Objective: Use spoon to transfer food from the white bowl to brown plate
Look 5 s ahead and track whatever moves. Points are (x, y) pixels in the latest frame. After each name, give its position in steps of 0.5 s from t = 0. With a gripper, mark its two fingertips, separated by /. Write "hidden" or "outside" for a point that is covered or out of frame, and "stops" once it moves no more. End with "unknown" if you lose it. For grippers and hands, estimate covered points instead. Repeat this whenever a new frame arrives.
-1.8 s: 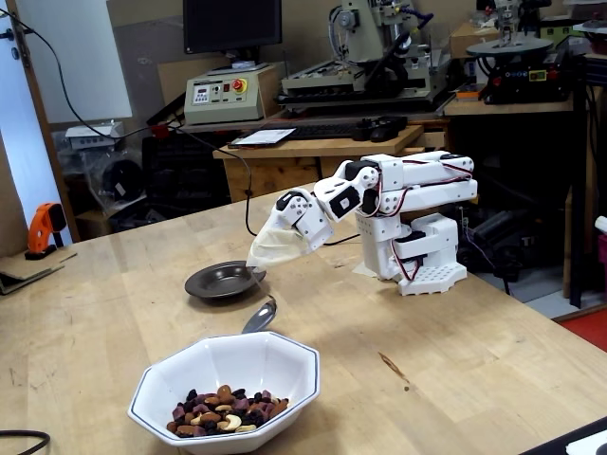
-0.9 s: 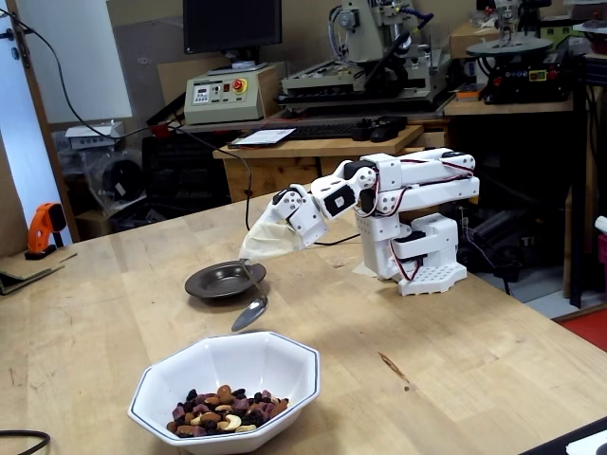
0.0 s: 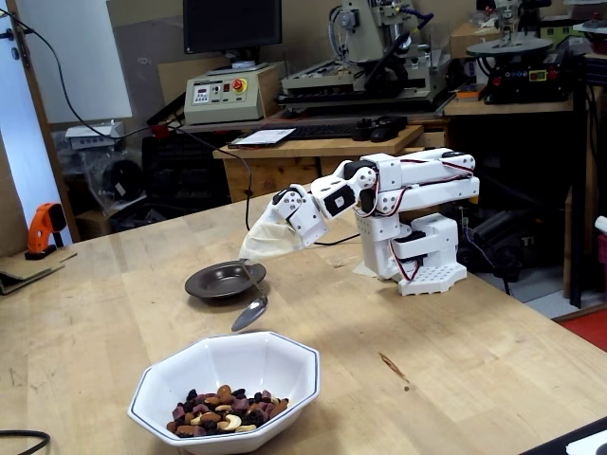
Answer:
metal spoon: (252, 302) (252, 302) (252, 302) (252, 302) (252, 302) (252, 302) (247, 294) (231, 257) (213, 211) (190, 219) (166, 227)
white taped gripper: (244, 262)/(240, 256) (244, 262)/(240, 256) (244, 262)/(240, 256) (244, 262)/(240, 256) (244, 262)/(240, 256) (243, 261)/(240, 256) (240, 253)/(236, 247) (230, 214)/(227, 207) (219, 166)/(217, 159) (189, 174)/(186, 167) (158, 181)/(156, 174)

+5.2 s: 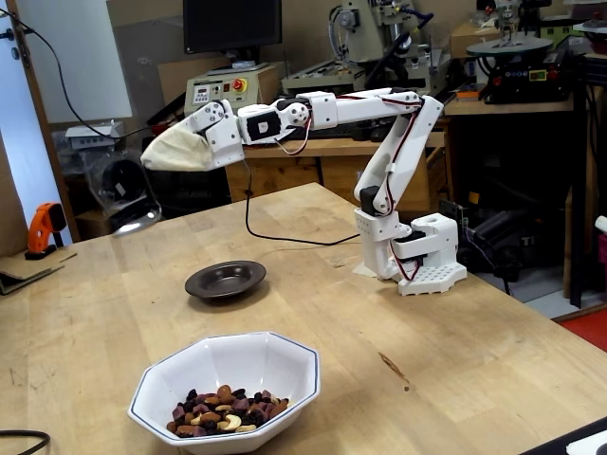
metal spoon: (144, 212) (149, 244) (153, 247) (164, 267) (173, 281) (196, 320) (184, 307) (172, 293) (175, 292) (184, 298) (186, 298)
white taped gripper: (144, 166)/(141, 158) (151, 198)/(148, 191) (163, 210)/(159, 204) (176, 231)/(173, 226) (187, 242)/(183, 236) (209, 282)/(203, 277) (199, 267)/(194, 261) (190, 252)/(185, 245) (195, 248)/(190, 241) (206, 252)/(201, 245) (210, 253)/(204, 246)

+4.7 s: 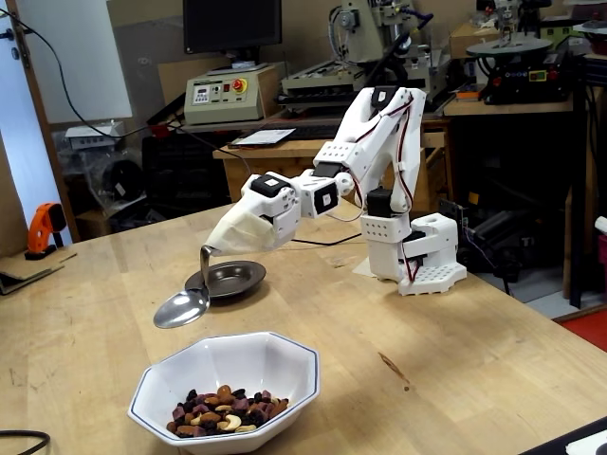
metal spoon: (188, 300) (184, 297) (181, 293) (181, 294) (197, 315) (212, 336) (223, 353) (220, 352) (219, 352) (222, 355) (231, 370)
white taped gripper: (211, 253)/(205, 246) (210, 253)/(204, 246) (209, 253)/(204, 246) (212, 257)/(206, 251) (227, 277)/(220, 271) (242, 296)/(235, 291) (254, 312)/(246, 307) (251, 313)/(243, 307) (249, 313)/(242, 307) (252, 317)/(244, 312) (261, 334)/(253, 329)

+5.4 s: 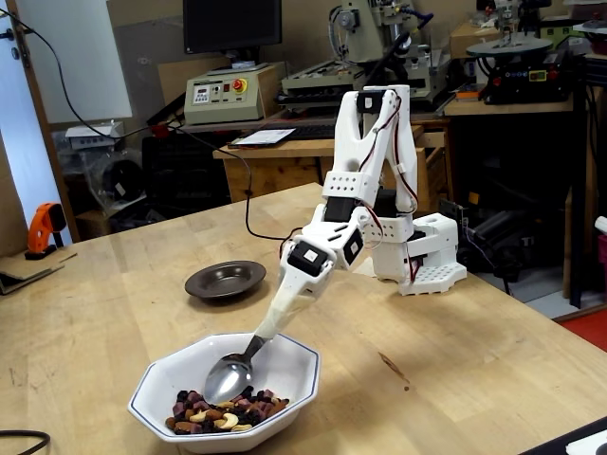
metal spoon: (232, 373) (232, 375) (235, 378) (233, 378) (230, 381) (225, 388) (221, 398) (223, 393) (224, 384) (217, 371) (184, 316)
dried fruit pieces: (199, 403) (198, 403) (200, 405) (199, 407) (198, 408) (197, 412) (200, 420) (203, 416) (206, 409) (199, 396) (162, 338)
white taped gripper: (265, 339)/(257, 335) (256, 338)/(249, 334) (250, 335)/(243, 330) (240, 335)/(232, 330) (240, 339)/(232, 334) (230, 346)/(223, 341) (226, 359)/(218, 355) (228, 349)/(221, 344) (232, 332)/(224, 327) (225, 317)/(218, 311) (200, 260)/(194, 253)

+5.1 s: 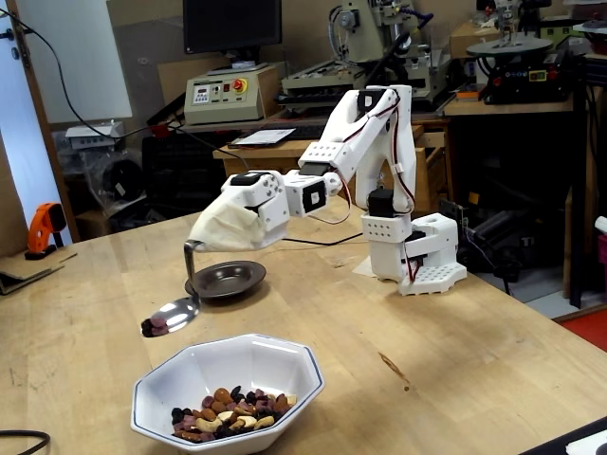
metal spoon: (177, 305) (138, 274) (113, 249) (109, 233) (119, 218) (131, 207) (149, 207) (170, 211) (192, 215) (203, 222) (215, 233)
dried fruit pieces: (155, 326) (115, 292) (91, 264) (89, 245) (100, 228) (113, 216) (132, 216) (154, 220) (175, 225) (187, 232) (201, 243)
white taped gripper: (194, 248)/(189, 242) (152, 225)/(148, 219) (124, 207)/(121, 200) (118, 195)/(115, 188) (124, 182)/(121, 175) (133, 174)/(130, 167) (151, 175)/(148, 168) (173, 180)/(171, 173) (195, 185)/(193, 178) (205, 192)/(203, 186) (214, 204)/(211, 197)

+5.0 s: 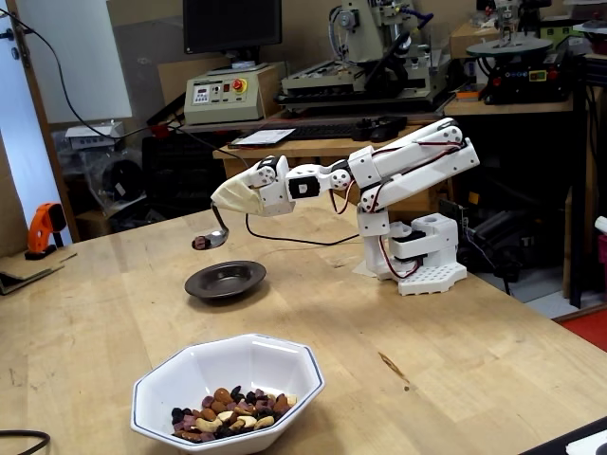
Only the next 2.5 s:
metal spoon: (215, 233) (229, 239) (237, 239) (236, 234) (229, 218) (211, 183)
dried fruit pieces: (201, 243) (216, 249) (224, 264) (221, 282) stops
white taped gripper: (214, 204)/(211, 197) (225, 210)/(222, 204) (232, 214)/(229, 208) (232, 213)/(230, 208) (225, 198)/(223, 193) (208, 161)/(206, 155)

